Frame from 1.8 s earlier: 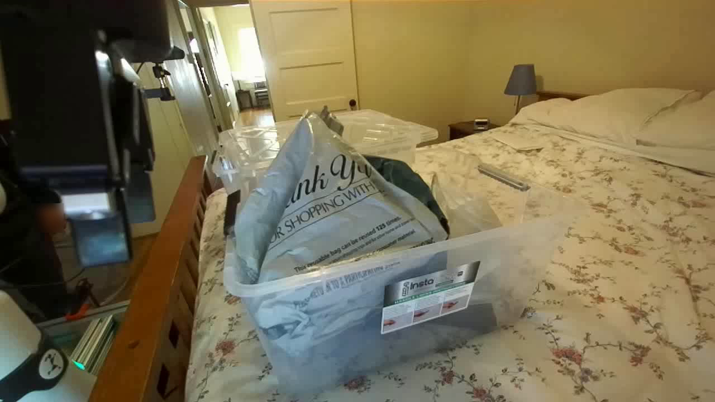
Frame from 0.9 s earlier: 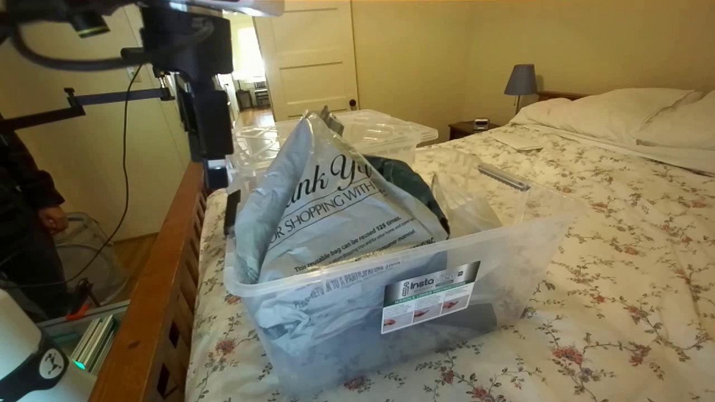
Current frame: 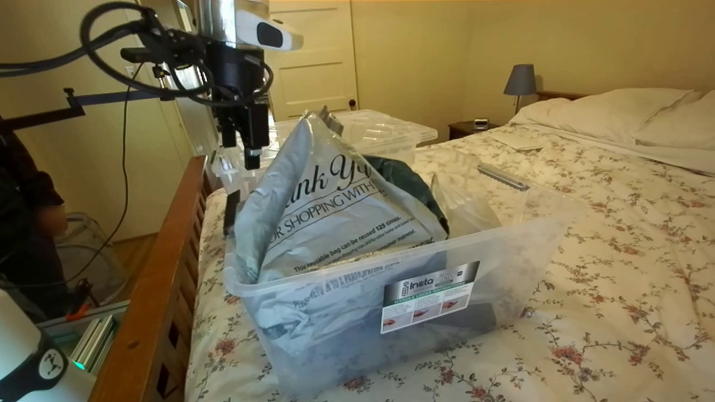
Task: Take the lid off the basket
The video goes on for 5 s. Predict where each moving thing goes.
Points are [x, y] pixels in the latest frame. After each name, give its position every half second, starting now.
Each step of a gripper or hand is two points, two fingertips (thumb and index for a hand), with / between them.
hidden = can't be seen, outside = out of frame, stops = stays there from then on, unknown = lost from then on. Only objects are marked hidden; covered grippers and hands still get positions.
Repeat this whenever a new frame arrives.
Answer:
clear plastic lid: [325, 136] [325, 136] [325, 136] [325, 136] [325, 136] [325, 136] [325, 136] [323, 134] [318, 127] [312, 117] [305, 86]
gripper: [252, 169]/[232, 149] [290, 156]/[272, 136] [311, 181]/[296, 159] [295, 156]/[283, 134] [290, 143]/[284, 134] [313, 157]/[300, 139] [323, 163]/[308, 142] [320, 158]/[311, 143] [316, 152]/[308, 139] [318, 123]/[308, 113] [308, 48]/[297, 44]

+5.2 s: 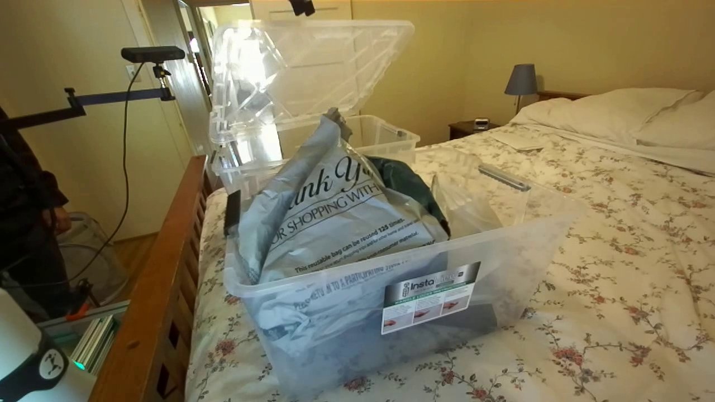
clear plastic lid: [302, 74] [322, 130] stops
gripper: [312, 13]/[302, 13] outside outside outside [364, 59]/[337, 56] [356, 104]/[331, 90] [359, 121]/[336, 102] [366, 160]/[350, 130] [344, 165]/[332, 133] [339, 165]/[330, 135] [337, 152]/[332, 122]

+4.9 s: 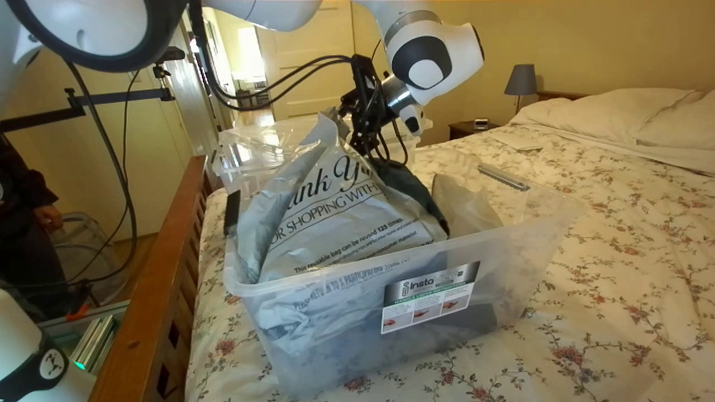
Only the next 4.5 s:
clear plastic lid: [323, 132] [323, 131] [323, 131] [324, 124] [329, 101] [343, 63] [349, 61] [354, 73] [353, 94] [312, 138]
person's hand: [60, 220]/[54, 231] [61, 220]/[54, 232] [62, 220]/[55, 232] [63, 220]/[56, 232] [64, 220]/[57, 231] [64, 222]/[57, 233] [66, 224]/[59, 235] [66, 224]/[59, 236] [71, 224]/[63, 236] [74, 224]/[67, 236]
gripper: [339, 155]/[333, 124] [331, 156]/[327, 127] [325, 156]/[323, 138] [334, 142]/[332, 130] [342, 100]/[338, 88] outside outside outside [346, 8]/[346, 8] [328, 60]/[328, 59]

